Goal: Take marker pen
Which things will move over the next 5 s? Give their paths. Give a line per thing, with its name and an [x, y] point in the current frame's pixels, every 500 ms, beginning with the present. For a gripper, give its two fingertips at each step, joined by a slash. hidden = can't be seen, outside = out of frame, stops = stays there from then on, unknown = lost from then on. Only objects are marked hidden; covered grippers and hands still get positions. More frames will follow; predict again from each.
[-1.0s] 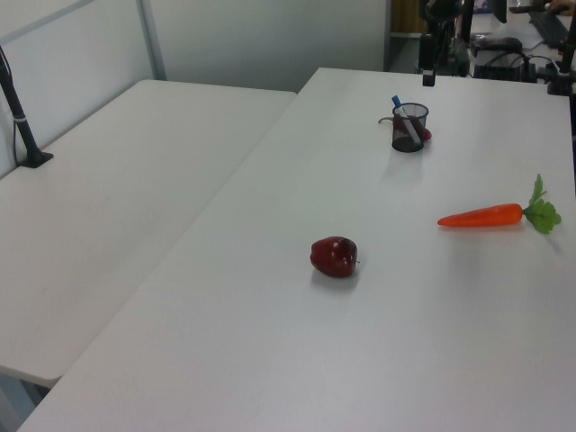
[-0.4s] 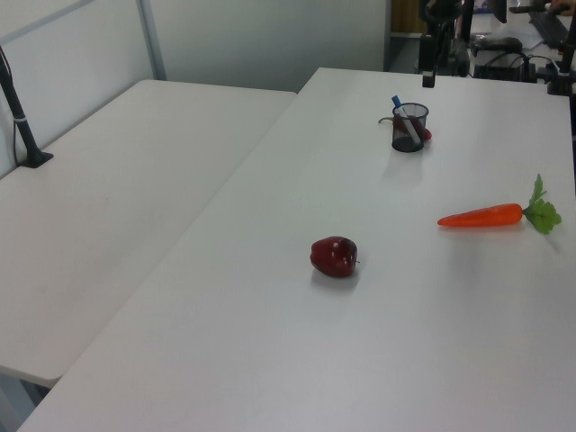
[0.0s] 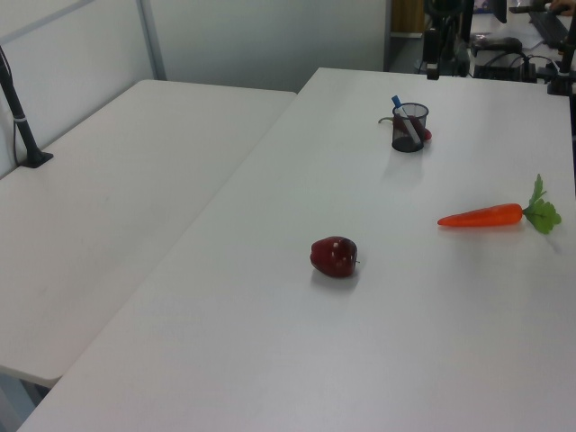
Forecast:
blue and white marker pen: [407, 120] [407, 120] [407, 120] [407, 120] [407, 120] [407, 118] [405, 110] [401, 76] [387, 80] [372, 116] [391, 156]
gripper: [447, 59]/[433, 78] [444, 52]/[427, 68] [425, 63]/[406, 78] [412, 81]/[395, 95] [401, 98]/[392, 105] [397, 100]/[394, 103] [394, 90]/[391, 93] [393, 51]/[389, 54] [379, 53]/[375, 56] [360, 89]/[356, 91] [373, 134]/[370, 137]

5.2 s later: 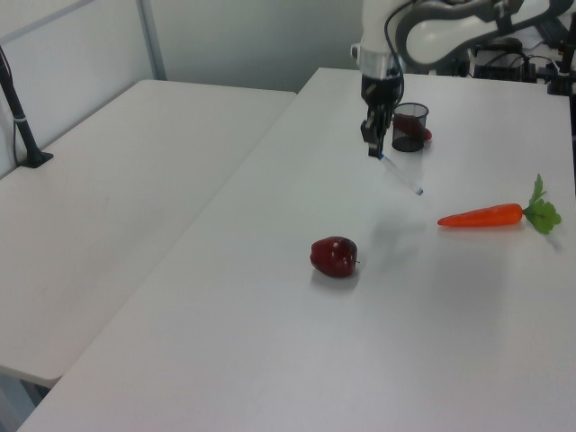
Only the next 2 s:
blue and white marker pen: [398, 172] [402, 203] [398, 209] [396, 215] [395, 216]
gripper: [377, 150]/[374, 154] [379, 189]/[376, 193] [379, 181]/[371, 194] [377, 160]/[363, 180] [404, 107]/[391, 128]

